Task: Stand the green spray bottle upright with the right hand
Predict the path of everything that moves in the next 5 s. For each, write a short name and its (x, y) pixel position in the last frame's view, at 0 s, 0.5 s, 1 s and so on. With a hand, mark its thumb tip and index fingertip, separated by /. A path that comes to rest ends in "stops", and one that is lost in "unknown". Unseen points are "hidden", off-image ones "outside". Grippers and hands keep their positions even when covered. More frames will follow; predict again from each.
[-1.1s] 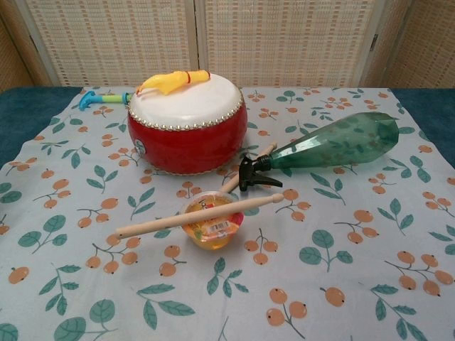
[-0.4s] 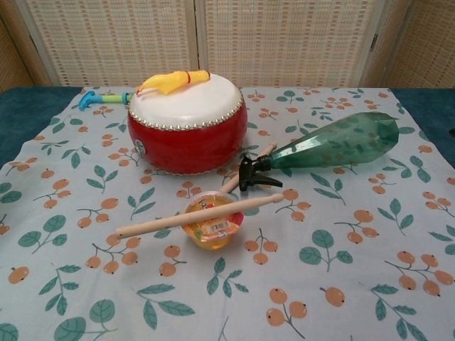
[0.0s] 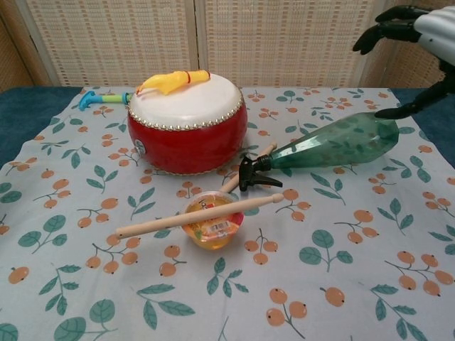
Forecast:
green spray bottle: (333, 147) (333, 147) (333, 147) (333, 147) (333, 149) (335, 133) (365, 72) (388, 66) (360, 78) (343, 76) (336, 93)
right hand: (375, 114)/(353, 50) (326, 145)/(289, 97) (314, 166)/(289, 127) (305, 172)/(287, 140) (302, 171)/(293, 144) (303, 147)/(298, 118) (340, 65)/(351, 33) (417, 23)/(418, 3) (374, 53)/(383, 17) (353, 53)/(365, 17) (341, 74)/(349, 41)
left hand: outside outside outside outside outside outside (6, 188)/(11, 112) (9, 186)/(12, 112) (9, 182)/(8, 106) (15, 182)/(14, 109) (17, 183)/(14, 111)

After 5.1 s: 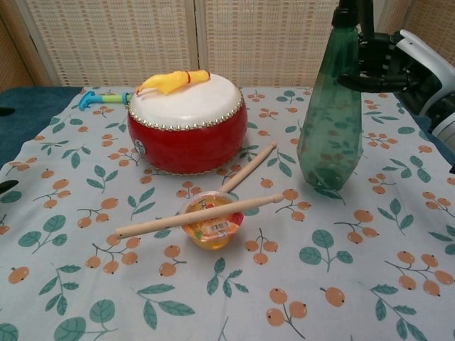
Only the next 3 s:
green spray bottle: (336, 97) (327, 107) (325, 113) (329, 114) (336, 116) (340, 116) (343, 115)
right hand: (338, 80)/(346, 47) (327, 90)/(334, 58) (322, 97)/(329, 64) (329, 102)/(332, 66) (338, 108)/(336, 68) (340, 122)/(334, 58) (357, 142)/(344, 67)
left hand: (17, 183)/(14, 111) (19, 176)/(12, 104) (19, 170)/(8, 98) (19, 169)/(6, 96) stops

